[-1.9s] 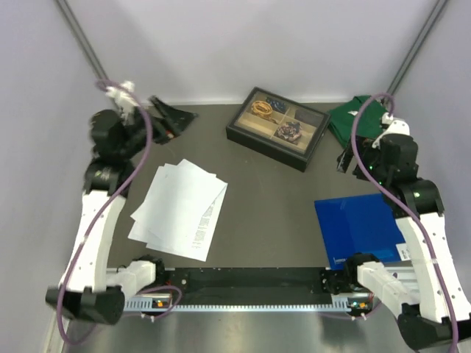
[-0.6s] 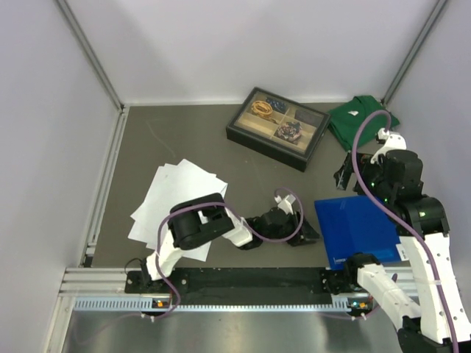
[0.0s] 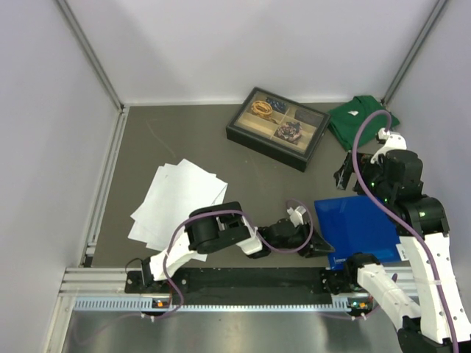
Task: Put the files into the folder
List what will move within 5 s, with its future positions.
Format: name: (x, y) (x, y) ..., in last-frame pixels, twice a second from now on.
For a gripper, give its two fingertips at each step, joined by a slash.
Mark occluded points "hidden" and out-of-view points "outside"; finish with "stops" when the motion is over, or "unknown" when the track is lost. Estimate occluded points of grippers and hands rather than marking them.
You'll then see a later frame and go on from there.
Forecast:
blue folder: (361, 230) (356, 229) (315, 214) (301, 218) (296, 217) (301, 217) (309, 218) (344, 217) (354, 217) (353, 220) (327, 221)
robot's left gripper: (331, 252)/(334, 249) (325, 247)/(325, 247) (271, 224)/(271, 224) (252, 227)/(252, 227) (249, 221)/(249, 221) (240, 212)/(240, 212) (219, 174)/(235, 181) (242, 202)/(254, 202) (296, 217)/(304, 217) (275, 213)/(284, 213) (201, 181)/(218, 176)
robot's right gripper: (337, 173)/(366, 177) (334, 179)/(362, 181) (303, 176)/(325, 172) (288, 176)/(299, 168) (283, 179)/(290, 171) (275, 187)/(276, 186) (294, 188)/(294, 188) (341, 173)/(341, 173) (333, 180)/(340, 180) (304, 190)/(321, 190) (247, 205)/(268, 201)

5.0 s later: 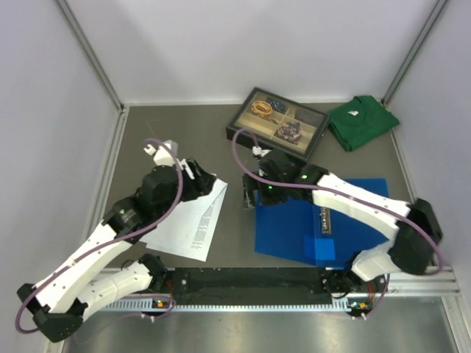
blue folder: (325, 221) (323, 218) (322, 220) (316, 221) (291, 216) (291, 216) (291, 216) (291, 216) (291, 214) stops
robot's left gripper: (198, 181)/(215, 177) (219, 190)/(233, 188) (274, 205)/(283, 205) (251, 204)/(261, 203) (243, 204)/(253, 204) (263, 205)/(274, 205) (280, 202)/(286, 202) (286, 202)/(292, 202) (292, 203)/(292, 203) stops
robot's right gripper: (244, 206)/(264, 201) (239, 203)/(260, 199) (322, 193)/(341, 204) (303, 196)/(322, 203) (283, 192)/(301, 199) (304, 201)/(321, 210) (310, 221)/(315, 224) (303, 226)/(306, 228) (301, 226)/(303, 227) (295, 225)/(297, 226) (296, 224)/(297, 224)

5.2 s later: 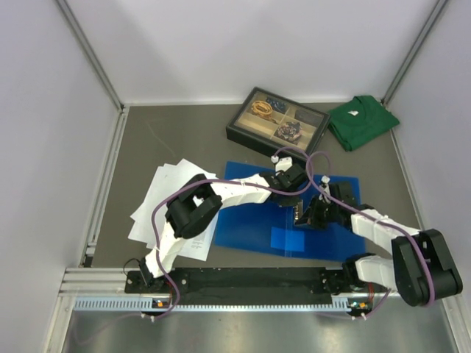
blue folder: (291, 211) (289, 211) (286, 212) (287, 213) (291, 214) (291, 215) (291, 215) (291, 215) (291, 215) (295, 214) (301, 214)
robot's left gripper: (294, 203)/(294, 203) (293, 203)/(293, 203) (288, 203)/(288, 203) (289, 204)/(289, 204) (280, 203)/(292, 204) (262, 179)/(286, 182) (228, 197)/(250, 199) (221, 216)/(243, 215) (201, 206)/(224, 200) (229, 212)/(250, 209) (245, 212)/(264, 208)
robot's right gripper: (296, 224)/(296, 224) (296, 225)/(296, 225) (292, 223)/(292, 223) (293, 221)/(293, 221) (291, 214)/(294, 215) (279, 214)/(297, 217) (261, 185)/(279, 186) (261, 181)/(280, 180) (289, 192)/(311, 192) (292, 196)/(314, 196) (284, 198)/(305, 200)

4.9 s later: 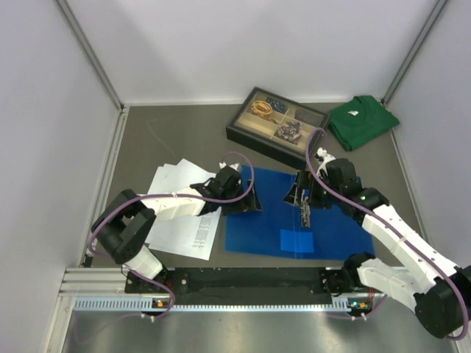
blue folder: (300, 213) (307, 215) (310, 215) stops
blank white sheet: (181, 202) (181, 202) (181, 202) (181, 202) (181, 202) (181, 202) (181, 202) (180, 203) (191, 211) (256, 228) (312, 218)
robot's left gripper: (242, 212)/(261, 208) (255, 218)/(271, 211) (230, 208)/(251, 202) (164, 182)/(182, 168) (172, 194)/(187, 178) (172, 202)/(186, 184) (172, 202)/(186, 184) (169, 203)/(185, 186) (164, 171)/(183, 158) (217, 191)/(237, 188) (232, 207)/(252, 206)
robot's right gripper: (285, 199)/(306, 200) (282, 198)/(303, 200) (274, 197)/(295, 201) (213, 190)/(230, 193) (204, 192)/(220, 196) (203, 190)/(216, 195) (205, 190)/(212, 195) (209, 192)/(209, 192) (212, 188)/(212, 188) (279, 198)/(279, 198) (326, 186)/(326, 186)

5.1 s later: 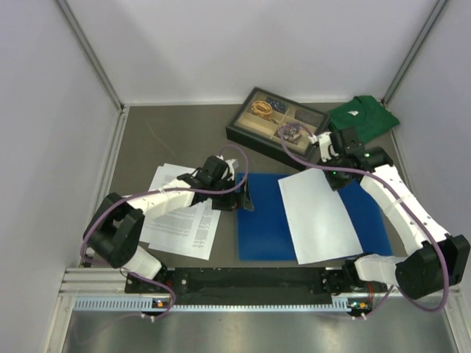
blue folder: (311, 215) (311, 215) (311, 213) (296, 211) (293, 210) (294, 210) (295, 210) stops
blank white sheet: (319, 216) (332, 218) (335, 215) stops
robot's left gripper: (232, 209)/(252, 208) (237, 215)/(249, 213) (243, 211)/(243, 211) (228, 208)/(228, 208) (226, 205)/(226, 205) (227, 206)/(227, 206) (229, 205)/(229, 205) (229, 210)/(229, 210) stops
robot's right gripper: (332, 185)/(332, 185) (356, 190)/(356, 190) (361, 188)/(361, 188) (361, 187)/(361, 187) (357, 188)/(357, 188) (347, 187)/(347, 187) (342, 185)/(342, 185) (343, 192)/(343, 192) (341, 189)/(341, 189) (343, 186)/(343, 186) (345, 190)/(345, 190)

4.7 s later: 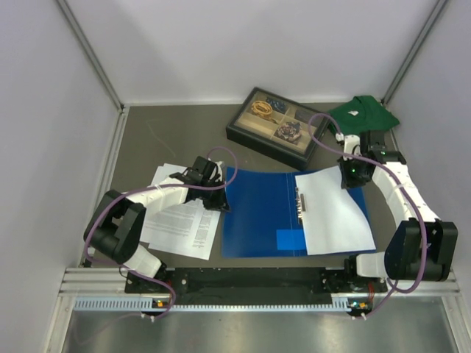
robot's left gripper: (229, 210)/(229, 210) (229, 211)/(229, 211) (230, 211)/(230, 211) (230, 211)/(230, 211) (228, 212)/(231, 212) (195, 192)/(218, 189) (167, 185)/(182, 177) (167, 198)/(177, 189) (168, 208)/(177, 200) stops
robot's right gripper: (343, 187)/(343, 187) (346, 190)/(346, 190) (345, 188)/(345, 188) (346, 188)/(346, 188) (344, 187)/(345, 187) (352, 172)/(380, 170) (255, 168)/(281, 165) (185, 209)/(201, 209) (192, 215)/(206, 217) (188, 214)/(201, 218) (179, 212)/(194, 216)

